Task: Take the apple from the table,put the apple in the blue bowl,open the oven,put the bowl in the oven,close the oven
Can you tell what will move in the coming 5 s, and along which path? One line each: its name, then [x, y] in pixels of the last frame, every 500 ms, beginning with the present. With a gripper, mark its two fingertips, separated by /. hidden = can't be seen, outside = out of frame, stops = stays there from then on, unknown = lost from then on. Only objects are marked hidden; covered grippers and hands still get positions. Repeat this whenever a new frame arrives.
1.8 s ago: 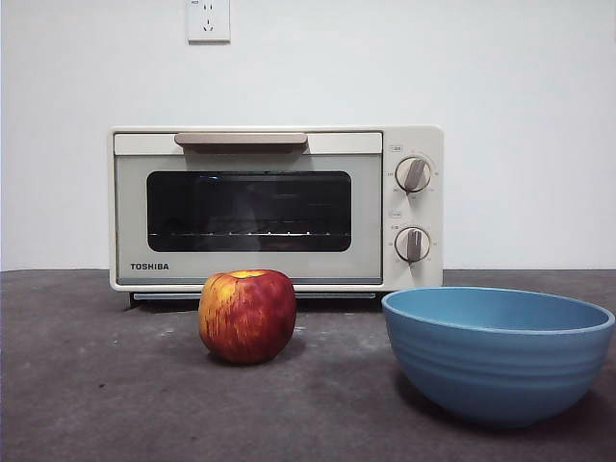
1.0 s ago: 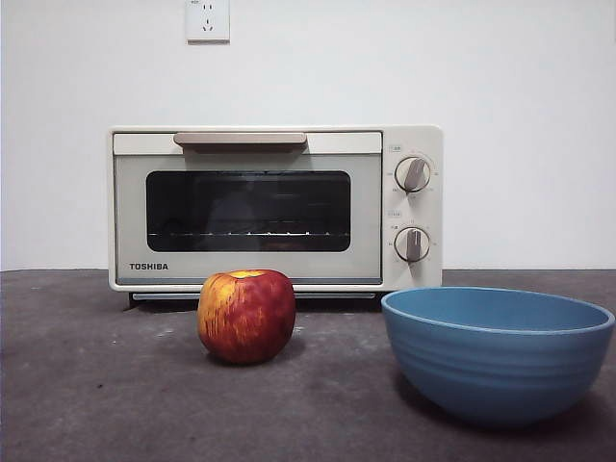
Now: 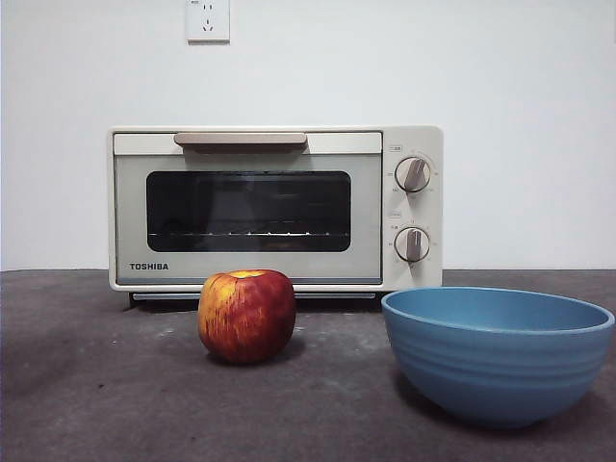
red and yellow apple: [246, 317] [246, 317] [246, 317] [246, 317] [246, 317] [246, 317] [254, 285] [349, 181] [441, 227] [483, 323] [489, 342]
right gripper: outside outside [475, 19]/[544, 107] [347, 65]/[427, 138] [220, 182]/[312, 213] [191, 297]/[286, 298] [203, 303]/[294, 295] [302, 200]/[394, 188] [398, 253]/[491, 231] [435, 344]/[534, 316] [451, 266]/[545, 249]

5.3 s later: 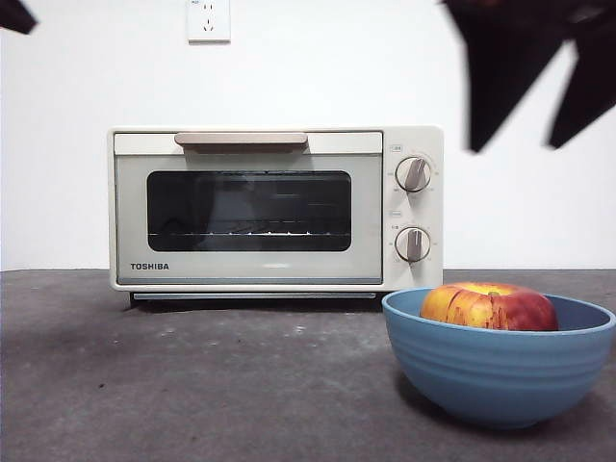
red and yellow apple: [489, 342] [489, 342] [489, 342] [489, 342] [489, 342] [489, 342] [490, 342] [492, 342] [407, 213] [303, 170] [279, 180]
blue bowl: [498, 355] [498, 355] [498, 355] [498, 355] [498, 355] [498, 355] [499, 355] [501, 355] [412, 229] [306, 183] [280, 190]
cream oven door with window: [248, 208] [248, 208] [248, 208] [246, 210] [236, 247] [229, 299] stops
left gripper: [28, 33]/[37, 23] [165, 66]/[172, 59] [213, 119]/[219, 113] [225, 143]/[232, 138] [227, 192]/[235, 187] [185, 159]/[194, 153] outside outside outside outside [1, 29]/[8, 21]
right gripper: [475, 150]/[553, 146] [614, 164]/[614, 164] [614, 195]/[614, 195] [614, 204]/[614, 204] [614, 205]/[614, 205] [596, 211]/[614, 211] [578, 261]/[612, 263] [569, 333]/[606, 338] [476, 221]/[504, 226] [361, 180]/[371, 189] [329, 187]/[333, 199]

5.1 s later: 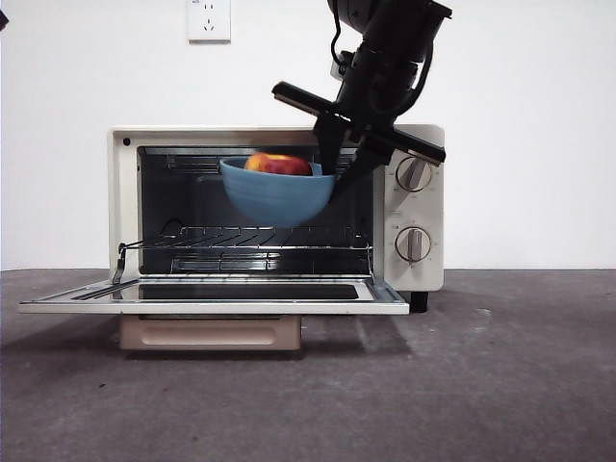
red and yellow apple: [277, 182] [283, 190] [281, 199] [276, 204] [276, 204] [276, 204] [276, 204] [276, 204] [280, 196] [284, 187] [285, 186]
blue bowl: [278, 192] [284, 198] [282, 207] [277, 213] [277, 213] [277, 213] [277, 213] [277, 213] [281, 205] [286, 195] [286, 196]
cream oven door with window: [229, 300] [229, 300] [229, 300] [229, 300] [229, 300] [229, 300] [229, 300] [229, 300] [234, 268] [241, 230] [243, 220]
left gripper: [1, 29]/[8, 21] [5, 28]/[14, 17] [5, 28]/[15, 16] [4, 29]/[14, 17] [4, 33]/[14, 22] [18, 75]/[27, 65] [22, 171]/[30, 163] [31, 277]/[39, 269] [70, 285]/[76, 277] [112, 270]/[116, 263] [115, 250]/[118, 244]
right gripper: [327, 189]/[330, 201] [331, 195]/[334, 208] [323, 199]/[336, 216] [316, 195]/[340, 212] [322, 159]/[349, 171] [355, 86]/[385, 94] [425, 24]/[457, 33] [529, 54]/[560, 63] [555, 56]/[587, 65] [560, 40]/[593, 51] [563, 38]/[598, 49]

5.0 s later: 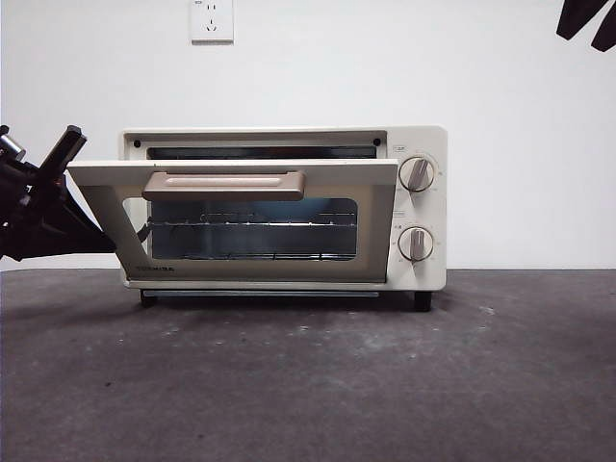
cream oven door with window: [243, 220] [252, 208] stops
left gripper: [114, 252]/[116, 246] [141, 189]/[143, 182] [93, 124]/[99, 116] [37, 52]/[45, 42] [15, 45]/[24, 36] [15, 45]/[24, 36] outside outside outside outside outside
right gripper: [563, 38]/[598, 49] [567, 39]/[603, 50] [511, 44]/[535, 56] [446, 49]/[457, 62] [431, 39]/[439, 50] [419, 10]/[426, 21] stops

